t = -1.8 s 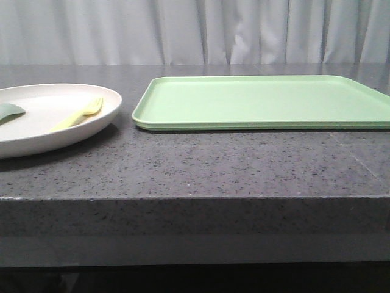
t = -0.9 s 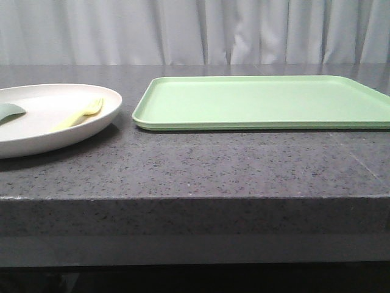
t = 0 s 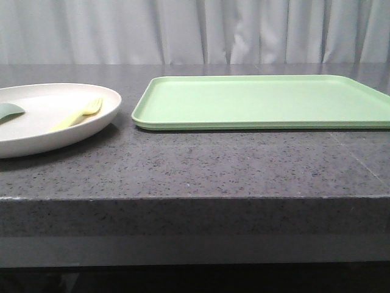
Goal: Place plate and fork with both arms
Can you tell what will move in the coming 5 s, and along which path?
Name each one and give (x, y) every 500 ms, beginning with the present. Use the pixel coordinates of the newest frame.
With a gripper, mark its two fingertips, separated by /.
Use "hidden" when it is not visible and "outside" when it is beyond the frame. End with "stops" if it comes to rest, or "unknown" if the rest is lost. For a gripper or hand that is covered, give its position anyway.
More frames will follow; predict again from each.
white round plate: (38, 120) (38, 120) (38, 120) (38, 120) (38, 120) (37, 118) (36, 115) (39, 104) (109, 47) (218, 57) (252, 85)
yellow plastic fork: (76, 116) (76, 116) (76, 116) (76, 116) (76, 116) (75, 116) (73, 115) (77, 106) (160, 43) (258, 56) (285, 85)
grey-green spoon: (1, 115) (1, 115) (1, 115) (1, 115) (1, 115) (1, 114) (0, 109) (3, 98) (81, 47) (186, 57) (220, 83)
robot's left gripper: outside outside outside outside outside outside outside outside (25, 41)/(27, 40) (157, 58)/(158, 57) (184, 83)/(188, 80)

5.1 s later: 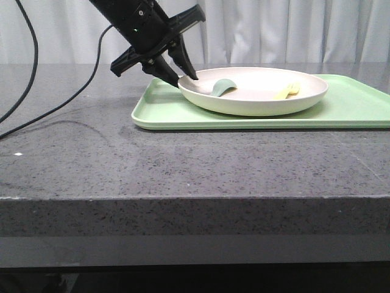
yellow plastic fork: (286, 92) (286, 92) (286, 92) (286, 92) (286, 92) (286, 92) (286, 92) (285, 92) (277, 90) (272, 84) (347, 56)
robot's left gripper: (182, 83)/(192, 77) (162, 43)/(175, 35) (133, 39)/(133, 39) (52, 17)/(52, 17) outside outside outside stops
robot's right gripper: outside outside outside outside outside (302, 9)/(342, 19) (257, 69)/(292, 80) (257, 83)/(291, 93) (264, 88)/(287, 94) (272, 85)/(278, 87) (346, 55)/(353, 56)

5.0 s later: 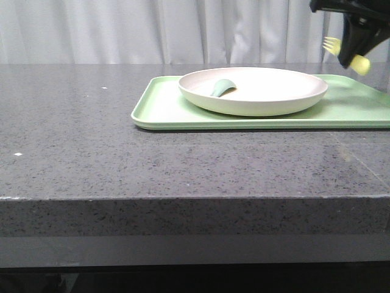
yellow plastic fork: (347, 56) (346, 91) (340, 100) stops
robot's right gripper: (346, 55)/(353, 56) (348, 88)/(356, 88) (354, 59)/(369, 60) outside outside outside stops

